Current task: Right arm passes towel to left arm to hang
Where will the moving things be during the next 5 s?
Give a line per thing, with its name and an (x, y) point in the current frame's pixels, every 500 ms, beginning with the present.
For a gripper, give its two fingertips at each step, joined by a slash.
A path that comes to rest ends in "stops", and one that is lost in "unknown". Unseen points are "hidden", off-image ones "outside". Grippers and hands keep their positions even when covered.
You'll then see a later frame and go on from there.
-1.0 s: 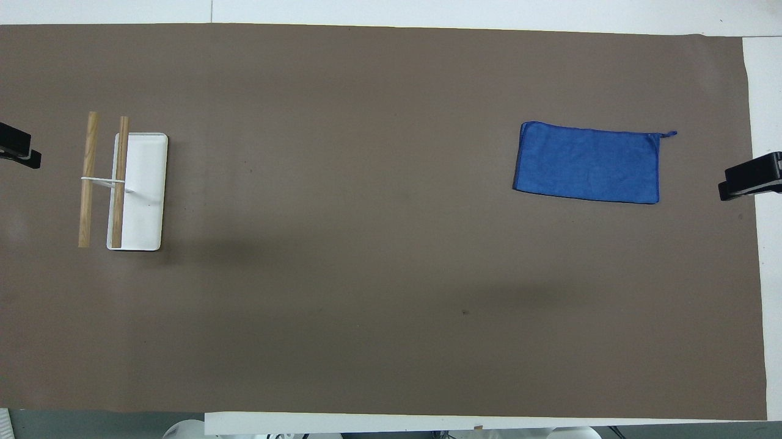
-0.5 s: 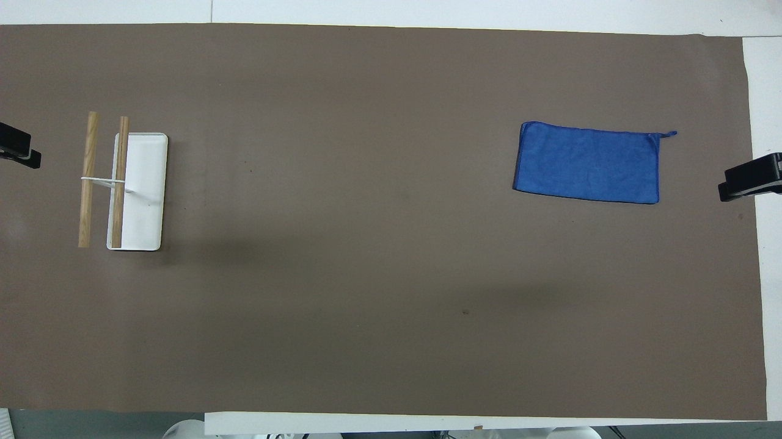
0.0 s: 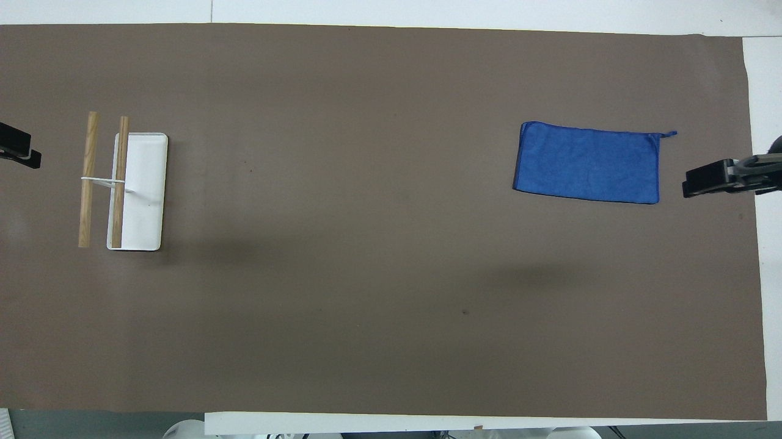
blue towel: (588, 162) (588, 162) (588, 162) (588, 162) (588, 163) (579, 167) (565, 173) (474, 186) (377, 197) (346, 193) (341, 192)
robot's left gripper: (27, 160)/outside (27, 160)/outside (27, 160)/outside (27, 160)/outside (27, 160)/outside (27, 160)/outside (27, 159)/outside (112, 87)/(61, 128) (233, 100)/(205, 155) (285, 149)/(266, 202) (295, 165)/(284, 196)
robot's right gripper: (758, 186)/(690, 189) (658, 174)/(608, 176) (621, 171)/(579, 173) (613, 172)/(572, 173) (602, 174)/(579, 175) (592, 177)/(588, 177) (584, 174)/(580, 174) (489, 171)/(486, 168) (387, 177)/(384, 173) (367, 167)/(365, 162) (362, 167)/(359, 162)

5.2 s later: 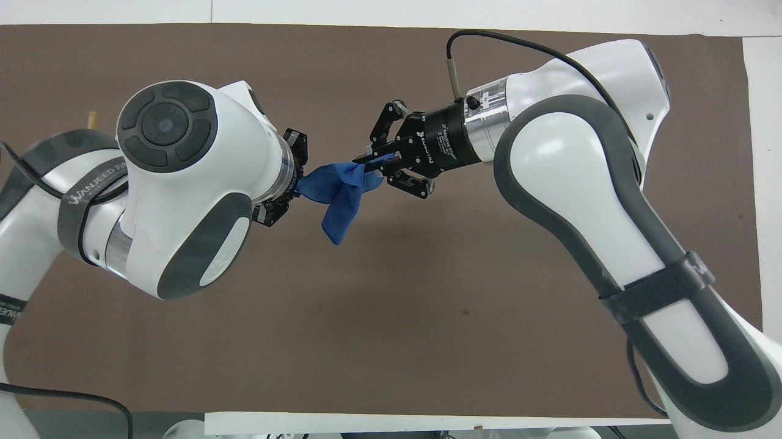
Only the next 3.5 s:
blue towel: (340, 193) (340, 193) (269, 181) (164, 178) (98, 190) (107, 191) (114, 191) (114, 191)
robot's left gripper: (296, 174)/(289, 191) (293, 181)/(293, 182) (251, 157)/(251, 158) (122, 149)/(122, 150) outside outside (36, 141)/outside (22, 174)/outside
robot's right gripper: (360, 169)/(358, 164) (360, 170)/(357, 164) (370, 179)/(358, 155) (509, 158)/(465, 129) (683, 150)/(621, 141) outside/(727, 174) outside/(726, 175) outside/(723, 178)

